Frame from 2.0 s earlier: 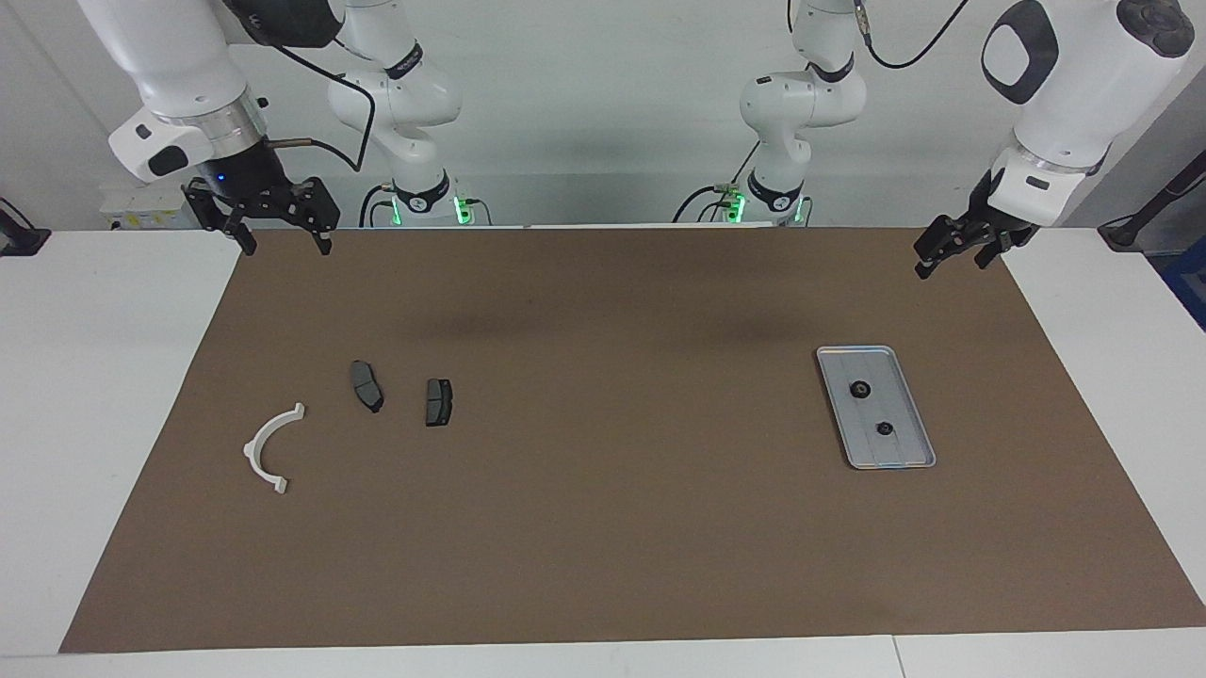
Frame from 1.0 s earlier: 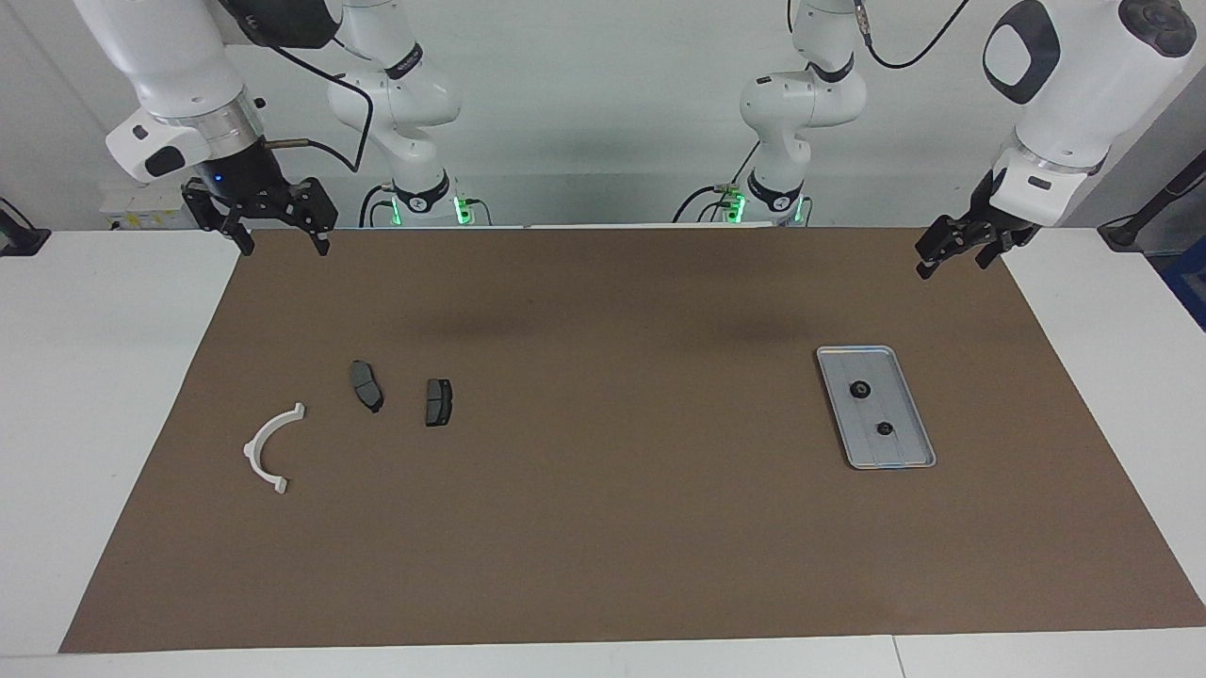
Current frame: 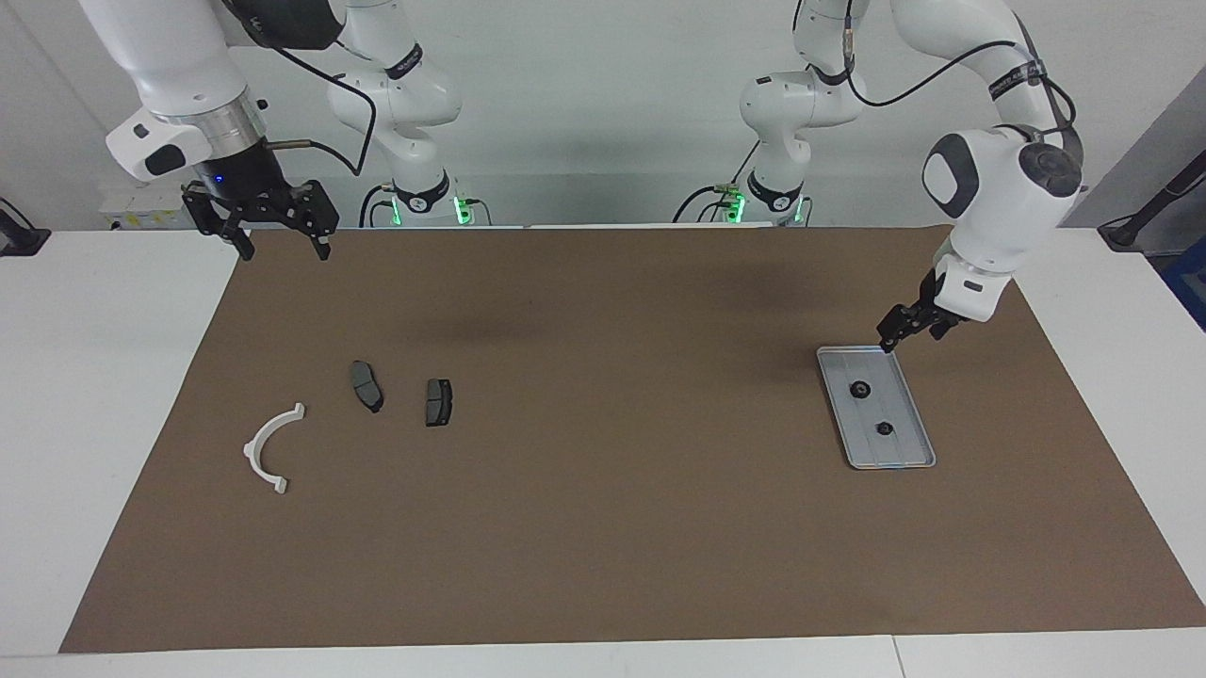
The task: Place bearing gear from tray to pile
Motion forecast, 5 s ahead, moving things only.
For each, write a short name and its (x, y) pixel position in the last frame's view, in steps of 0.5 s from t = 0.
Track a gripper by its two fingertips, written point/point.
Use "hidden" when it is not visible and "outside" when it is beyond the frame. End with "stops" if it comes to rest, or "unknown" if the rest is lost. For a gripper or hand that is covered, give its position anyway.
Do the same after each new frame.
large black bearing gear: (859, 390) (859, 390) (859, 390) (859, 390) (859, 390) (859, 390) (863, 387) (857, 386) (758, 392) (627, 390) (603, 393)
robot's left gripper: (891, 348)/(937, 335) (853, 374)/(895, 360) (843, 388)/(881, 376) (851, 390)/(882, 380) (850, 394)/(882, 384) (851, 395)/(878, 386) (856, 394)/(872, 390) (857, 391)/(874, 385) (760, 398)/(777, 390) (630, 397)/(647, 388) (591, 402)/(607, 393)
robot's right gripper: (251, 254)/(322, 254) (252, 260)/(321, 261) (251, 264)/(319, 265) (238, 265)/(306, 266) (229, 266)/(297, 266) (228, 272)/(297, 272) (230, 273)/(299, 273) (228, 274)/(297, 273) (222, 287)/(291, 287) (231, 325)/(299, 323) (230, 356)/(297, 353)

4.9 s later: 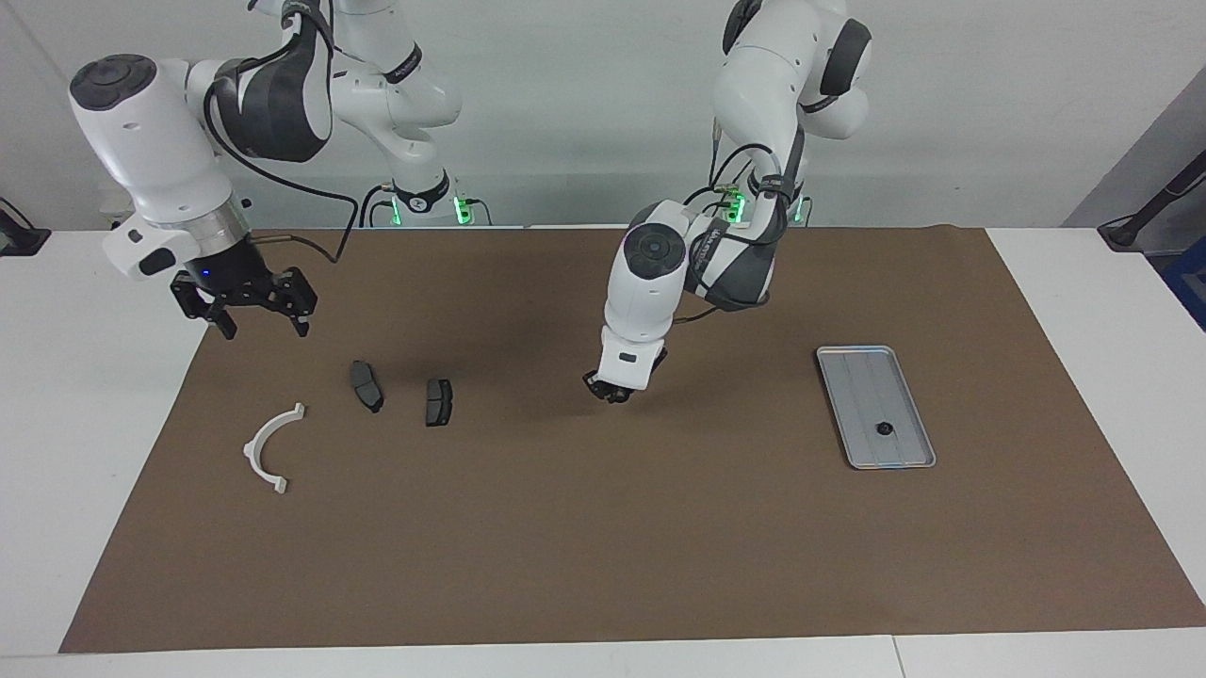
robot's left gripper: (597, 401)/(613, 393) (592, 406)/(608, 397) (593, 408)/(608, 399) (590, 405)/(623, 385) (667, 410)/(706, 380) (821, 400)/(863, 382) (866, 415)/(904, 403) (884, 426)/(912, 417) (881, 433)/(909, 425) (881, 436)/(905, 429) (885, 435)/(896, 431)
robot's right gripper: (232, 346)/(299, 344) (235, 377)/(301, 374) (250, 390)/(315, 385) (260, 390)/(325, 386) (304, 407)/(369, 401) (467, 401)/(526, 398) (547, 373)/(602, 371) (577, 377)/(628, 374) (577, 390)/(626, 387) (575, 396)/(624, 393) (576, 400)/(625, 397)

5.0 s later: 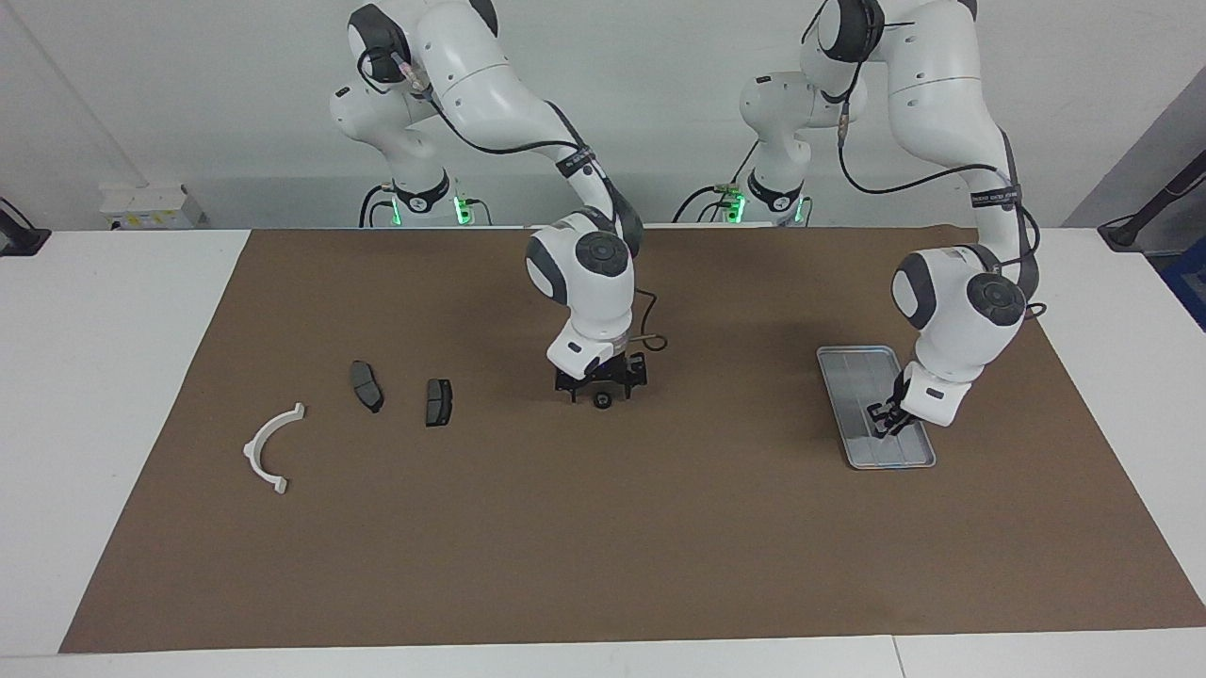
large black bearing gear: (603, 399) (601, 399) (585, 403) (411, 442) (303, 475) (336, 468) (345, 464) stops
small black bearing gear: (882, 429) (858, 428) (781, 420) (675, 404) (607, 402) stops
robot's left gripper: (885, 435)/(896, 431) (860, 434)/(871, 429) (784, 428)/(794, 422) (669, 407)/(680, 400) (607, 412)/(617, 406) (606, 419)/(616, 412) (602, 422)/(619, 410) (616, 427)/(649, 401) (724, 401)/(759, 365) (865, 339)/(902, 308) (899, 276)/(941, 254)
robot's right gripper: (576, 400)/(625, 397) (586, 402)/(615, 401) (575, 407)/(594, 406) (365, 449)/(390, 442) (290, 484)/(314, 476) (328, 472)/(349, 465) (336, 464)/(358, 460) (339, 462)/(360, 458) (331, 460)/(388, 452) (451, 408)/(513, 404) (555, 370)/(611, 369)

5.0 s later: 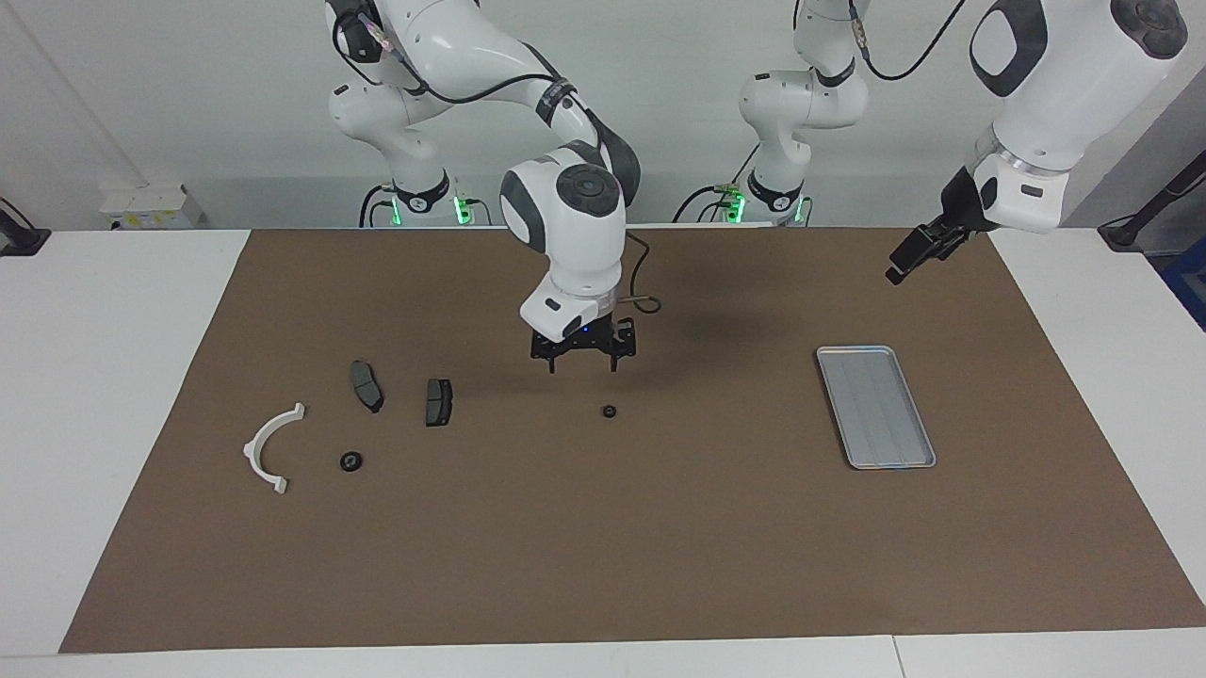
small black bearing gear: (609, 411) (609, 411) (609, 411) (609, 411) (609, 411) (603, 411) (516, 438) (386, 471) (396, 463) (402, 456) (403, 454)
robot's left gripper: (899, 276)/(941, 254) (898, 272)/(944, 255) (914, 278)/(966, 263) (906, 286)/(958, 272) (900, 286)/(955, 272) (901, 286)/(955, 272) (903, 284)/(958, 270) (896, 285)/(951, 271) stops
robot's right gripper: (555, 370)/(611, 369) (584, 384)/(636, 382) (578, 398)/(626, 397) (581, 406)/(627, 405) (582, 411)/(628, 409) (597, 413)/(610, 413) (532, 434)/(546, 433) (371, 475)/(386, 472) (391, 463)/(405, 459) (392, 457)/(413, 452) (366, 444)/(426, 434)

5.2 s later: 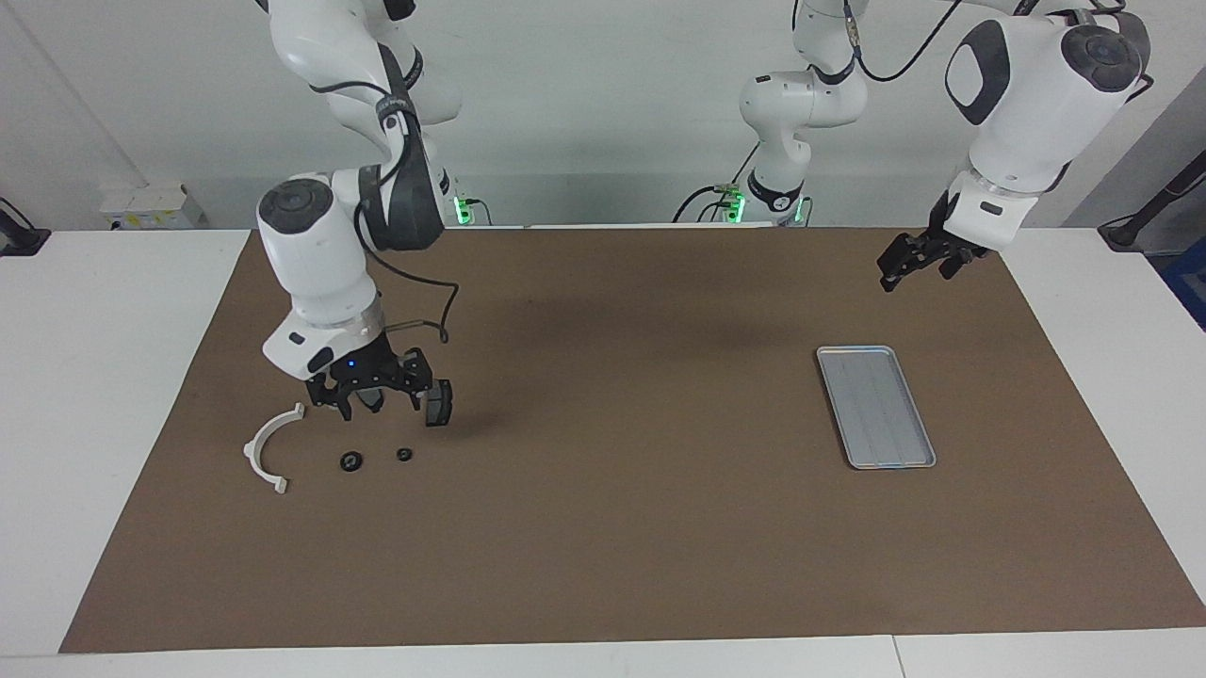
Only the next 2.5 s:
robot's right gripper: (348, 413)/(413, 404) (291, 298)/(366, 292) (255, 264)/(330, 261) (220, 258)/(292, 259) (233, 261)/(303, 260) (242, 261)/(312, 259)

